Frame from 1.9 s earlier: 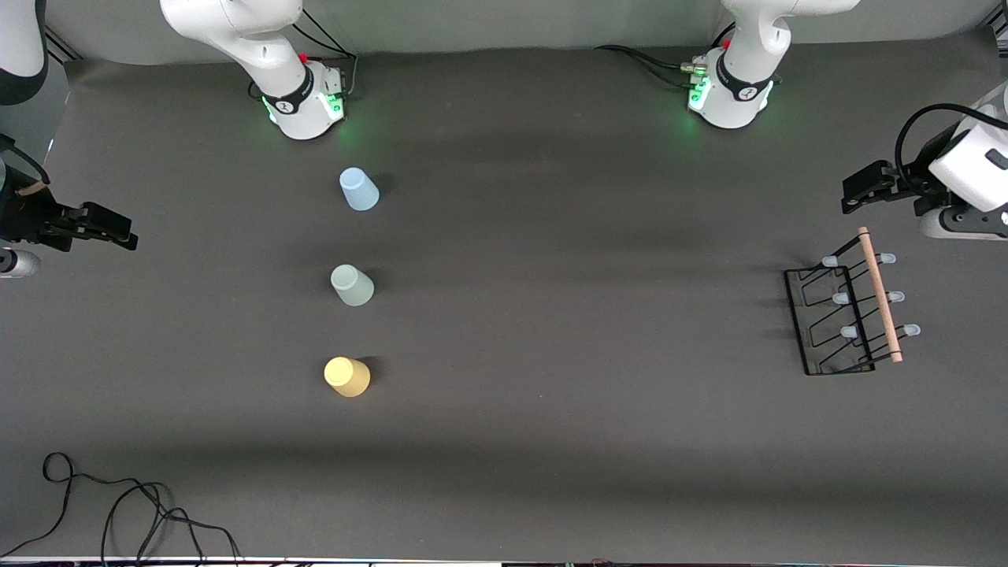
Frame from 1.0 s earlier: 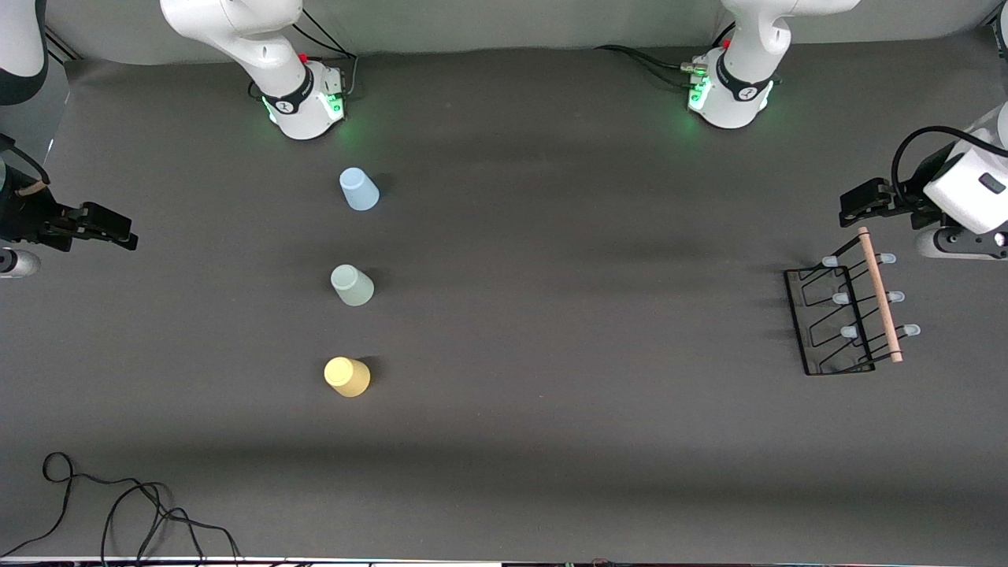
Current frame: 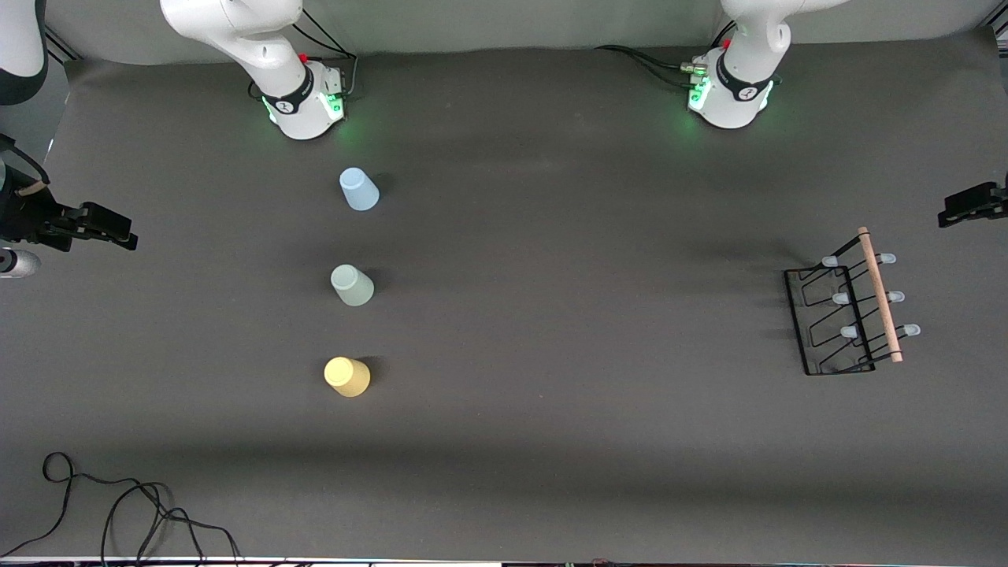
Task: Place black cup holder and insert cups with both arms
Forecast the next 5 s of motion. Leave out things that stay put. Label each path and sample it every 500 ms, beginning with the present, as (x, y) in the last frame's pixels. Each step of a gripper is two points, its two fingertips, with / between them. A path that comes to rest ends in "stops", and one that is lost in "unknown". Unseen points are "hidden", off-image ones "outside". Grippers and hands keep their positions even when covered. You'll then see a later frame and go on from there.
black wire cup holder with wooden handle: (844, 310) (844, 310) (844, 310) (844, 310) (849, 312) (884, 306) (867, 310) (753, 310) (597, 297) (484, 283) (470, 280)
robot's left gripper: (943, 222)/outside (898, 256)/(956, 260) (858, 275)/(908, 277) (850, 280)/(894, 281) (875, 284)/(883, 284) (902, 279)/(911, 279) (925, 272)/(936, 273) (772, 277)/(782, 277) (578, 260)/(587, 258) (471, 239)/(479, 238) (451, 243)/(459, 243)
robot's right gripper: (73, 246)/(133, 244) (73, 246)/(133, 244) (73, 246)/(133, 244) (73, 246)/(133, 244) (73, 245)/(133, 245) (95, 241)/(154, 248) (223, 245)/(276, 258) (272, 266)/(317, 277) (306, 270)/(346, 279) (318, 276)/(356, 286) (334, 279)/(369, 288)

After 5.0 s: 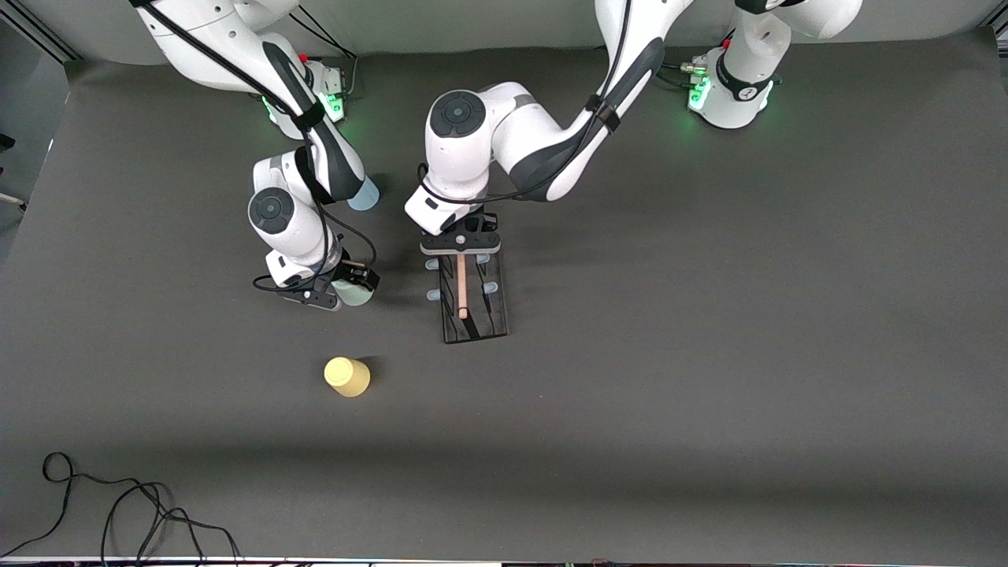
pale green cup: (351, 285) (345, 282) (330, 256) (385, 226) (421, 226) (428, 241) stops
robot's left gripper: (451, 244)/(459, 244) (447, 248)/(455, 249) (439, 257)/(473, 257) (567, 270)/(627, 269) (741, 273)/(805, 279) (817, 260)/(882, 264) (854, 231)/(923, 233) (855, 229)/(924, 230) stops
robot's right gripper: (334, 279)/(369, 288) (335, 280)/(362, 287) (305, 246)/(336, 255) (373, 214)/(404, 226) (412, 216)/(441, 227) (411, 221)/(444, 233) (374, 225)/(417, 240) (288, 302)/(333, 310) (302, 361)/(343, 370) (318, 368)/(357, 378) (326, 371)/(355, 378)

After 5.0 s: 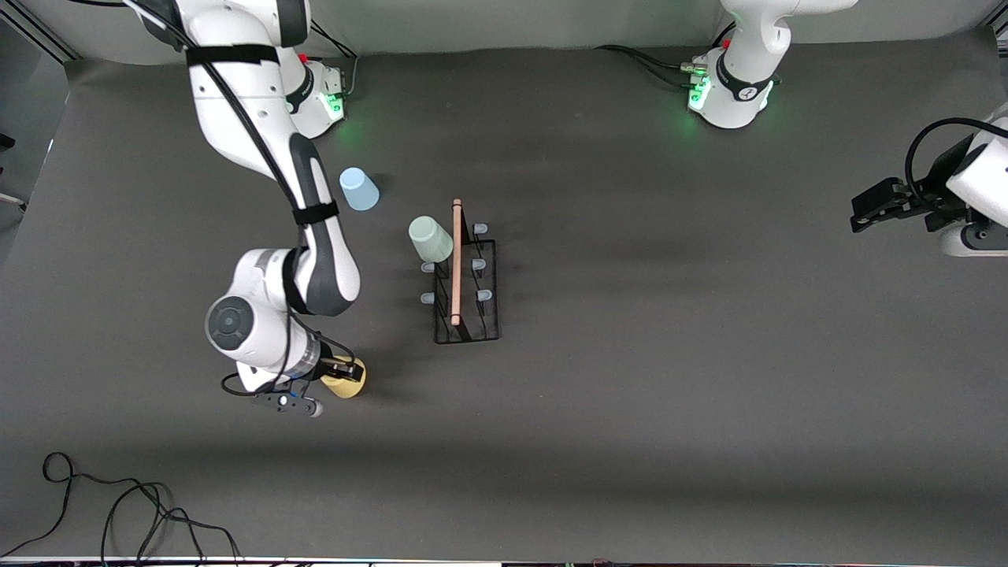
yellow cup: (343, 375) (367, 333) (421, 293) (426, 298) (436, 305) stops
robot's right gripper: (326, 371)/(354, 377) (326, 333)/(354, 342) (406, 282)/(436, 295) (408, 287)/(436, 300) (358, 280)/(401, 298) (163, 236)/(219, 249) (90, 228)/(154, 235) (97, 230)/(162, 236) (102, 232)/(165, 237) (93, 233)/(159, 233) (80, 226)/(145, 229)

